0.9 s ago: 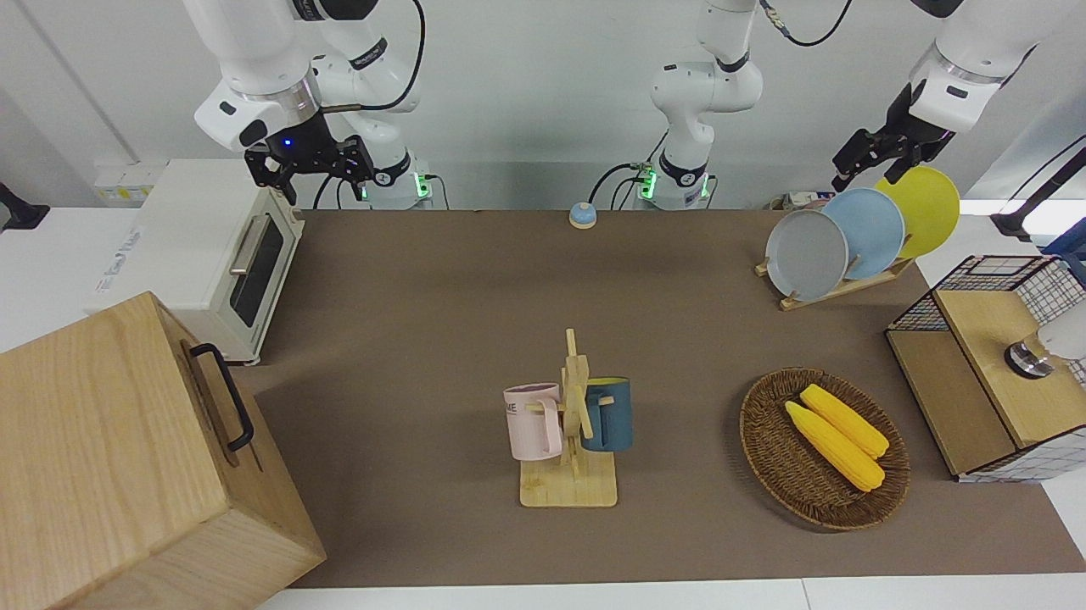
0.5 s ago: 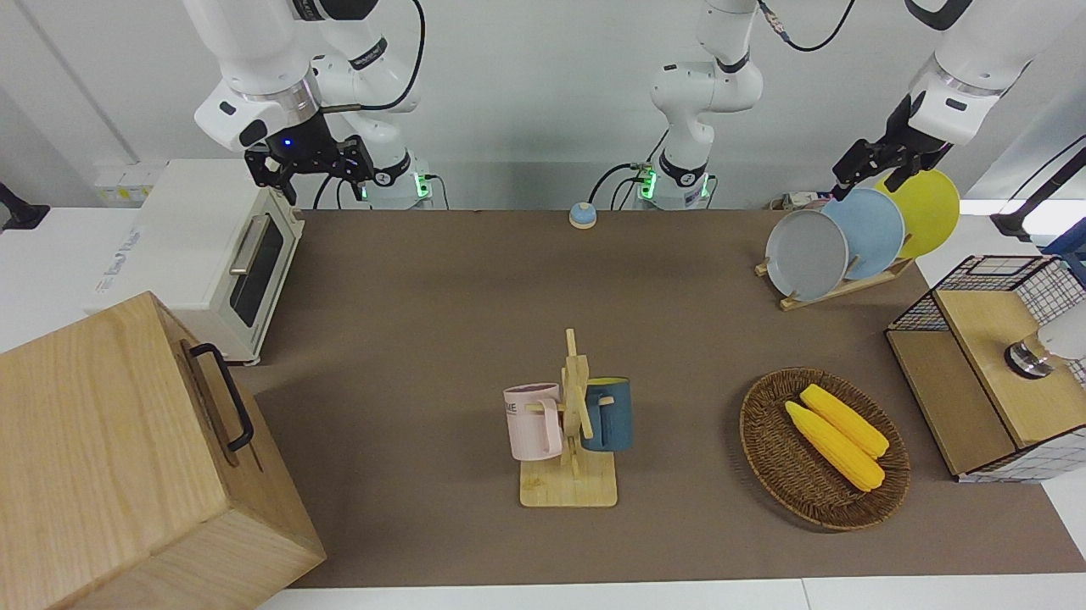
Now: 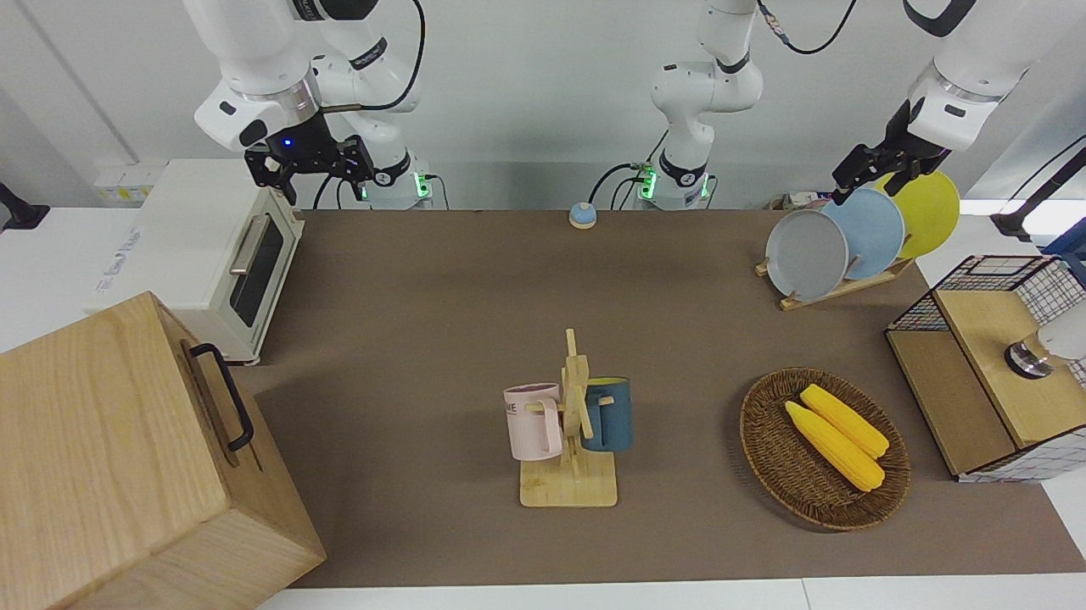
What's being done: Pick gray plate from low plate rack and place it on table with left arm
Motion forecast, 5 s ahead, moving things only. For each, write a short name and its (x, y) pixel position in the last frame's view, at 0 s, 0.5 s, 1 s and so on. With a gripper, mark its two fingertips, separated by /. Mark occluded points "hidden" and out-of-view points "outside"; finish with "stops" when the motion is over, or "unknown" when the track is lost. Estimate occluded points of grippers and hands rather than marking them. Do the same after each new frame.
gray plate: (806, 254) (806, 254) (806, 254) (806, 254) (806, 254) (806, 254) (806, 254) (807, 254) (810, 253) (820, 243) (792, 237)
robot's left gripper: (839, 201)/(887, 192) (841, 201)/(890, 192) (846, 207)/(896, 195) (834, 228)/(887, 214) (826, 228)/(878, 214) (815, 231)/(864, 219) (811, 237)/(856, 227) (828, 236)/(837, 234) (830, 236)/(837, 234) (846, 221)/(853, 219) (819, 215)/(825, 213)

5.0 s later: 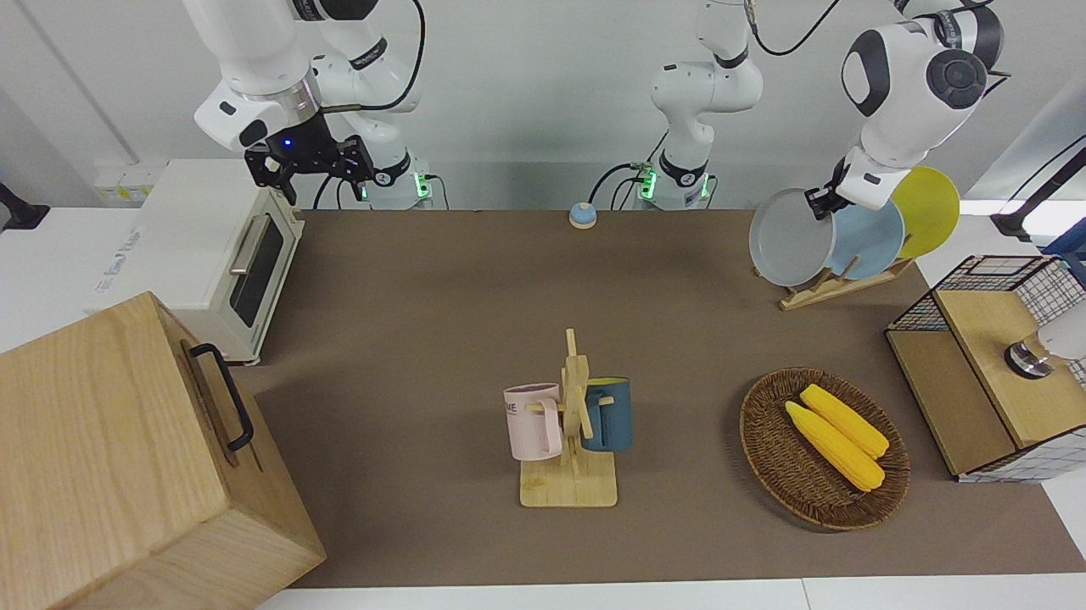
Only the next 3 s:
gray plate: (792, 237) (734, 252) (696, 270) (677, 284) stops
robot's left gripper: (819, 215)/(825, 213) (762, 230)/(767, 230) (721, 261)/(726, 260) (703, 264)/(715, 262) (698, 267)/(729, 262) (726, 262)/(767, 256) (780, 235)/(826, 227)

